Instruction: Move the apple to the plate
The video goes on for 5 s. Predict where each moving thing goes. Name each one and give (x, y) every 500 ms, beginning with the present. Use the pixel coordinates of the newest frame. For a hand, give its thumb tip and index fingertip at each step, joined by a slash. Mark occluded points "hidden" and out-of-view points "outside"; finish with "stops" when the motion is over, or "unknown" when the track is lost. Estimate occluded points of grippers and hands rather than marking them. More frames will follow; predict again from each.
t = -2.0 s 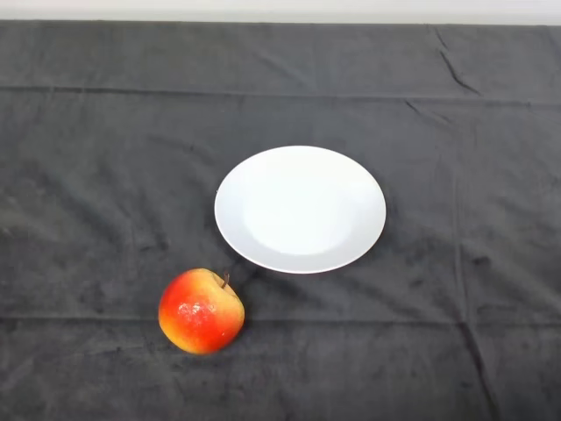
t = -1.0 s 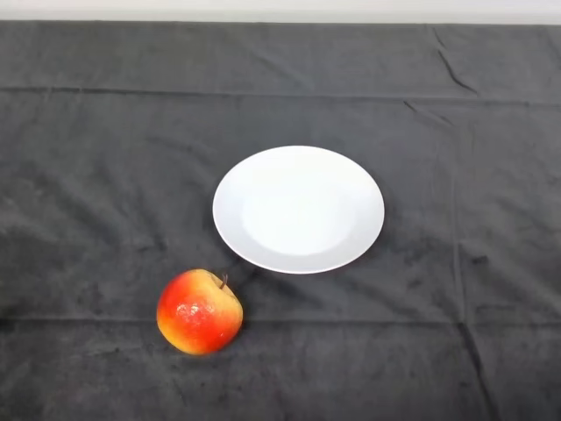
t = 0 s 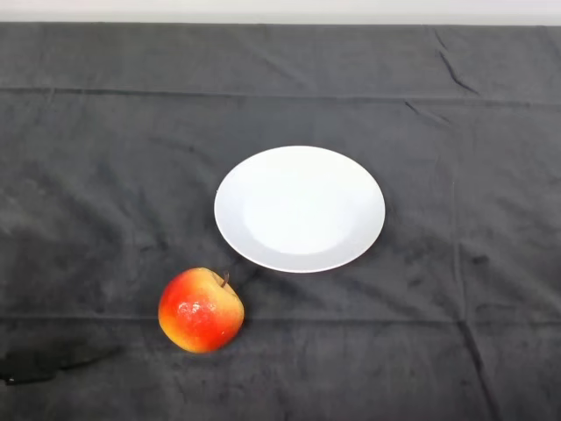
red and yellow apple: (201, 310) (201, 310) (201, 310) (201, 310) (205, 301) (211, 281) (245, 225) (273, 222) (284, 218) (280, 212) (273, 203)
black robot hand: (121, 349)/(0, 215) (186, 373)/(68, 201) (237, 382)/(144, 201) (250, 363)/(182, 198) (248, 339)/(232, 244) (252, 324)/(238, 225) (282, 268)/(276, 170) (308, 264)/(305, 172) (316, 259)/(315, 170) (312, 253)/(309, 167) (313, 259)/(272, 107)

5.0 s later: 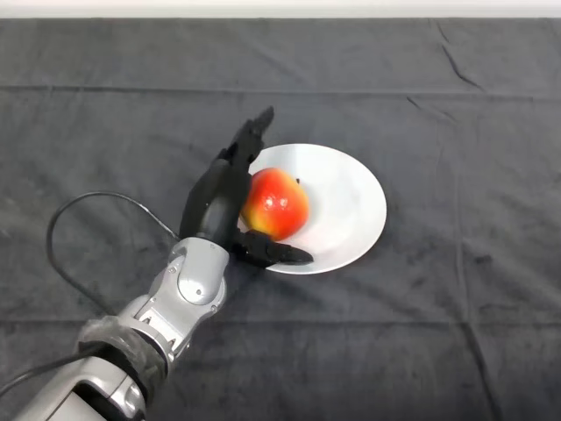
red and yellow apple: (273, 203) (249, 178) (267, 197) (253, 184) (257, 185) (266, 194) (252, 180) (264, 194) (254, 183) (262, 188) (262, 188)
black robot hand: (313, 259)/(272, 107) (286, 253)/(239, 87) (224, 241)/(148, 63) (103, 245)/(0, 88) outside outside outside outside outside outside outside

